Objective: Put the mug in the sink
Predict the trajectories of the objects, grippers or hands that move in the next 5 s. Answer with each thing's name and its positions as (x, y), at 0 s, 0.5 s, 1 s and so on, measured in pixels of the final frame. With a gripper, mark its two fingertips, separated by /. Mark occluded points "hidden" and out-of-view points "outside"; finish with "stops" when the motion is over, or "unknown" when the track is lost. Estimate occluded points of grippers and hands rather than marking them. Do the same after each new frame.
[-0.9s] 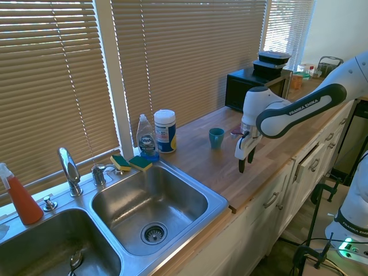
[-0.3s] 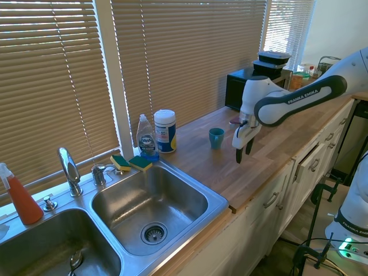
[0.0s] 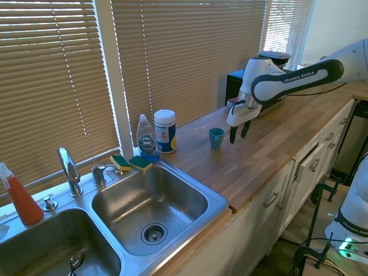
teal mug: (216, 138) (216, 138) (216, 138) (216, 138) (216, 138) (214, 138) (211, 138) (204, 140) (180, 155) (163, 172) (149, 191)
gripper: (242, 136)/(232, 141) (229, 124)/(215, 126) (227, 126)/(213, 126) (228, 135)/(214, 135) (226, 140)/(213, 140) (223, 141)/(215, 141) (219, 141)/(217, 141) (213, 139)/(213, 139) (190, 152)/(190, 152) (167, 166)/(167, 166) (157, 192)/(157, 192)

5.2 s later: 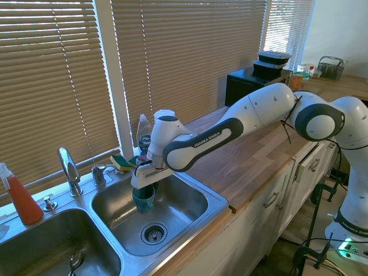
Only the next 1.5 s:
teal mug: (144, 198) (140, 209) (142, 212) (144, 214)
gripper: (150, 197)/(150, 198) (148, 208)/(148, 208) (150, 211)/(150, 211) (151, 213)/(151, 214)

